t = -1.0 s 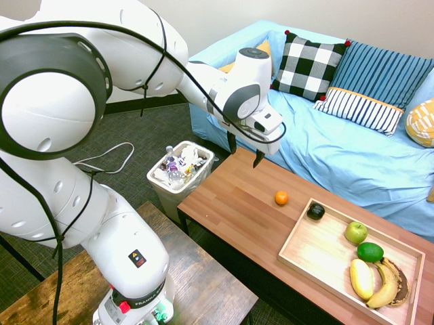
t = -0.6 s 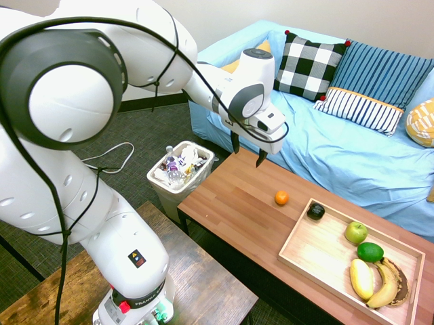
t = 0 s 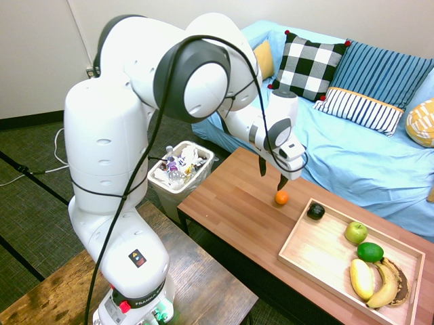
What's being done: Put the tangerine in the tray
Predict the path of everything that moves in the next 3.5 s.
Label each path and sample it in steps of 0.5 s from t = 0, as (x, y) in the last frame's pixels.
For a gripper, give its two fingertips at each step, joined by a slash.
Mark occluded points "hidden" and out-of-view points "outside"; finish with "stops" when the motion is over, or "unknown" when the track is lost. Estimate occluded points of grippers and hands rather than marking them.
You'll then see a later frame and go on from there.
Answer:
orange tangerine: (281, 198) (281, 198) (281, 198) (281, 198) (281, 197) (293, 211) (310, 229) (326, 248)
gripper: (280, 188)/(266, 175) (289, 201)/(277, 188) (290, 203)/(279, 190) (288, 205)/(276, 192) (286, 202)/(278, 193) (302, 195)/(295, 187) (339, 231)/(331, 222) (331, 254)/(324, 244)

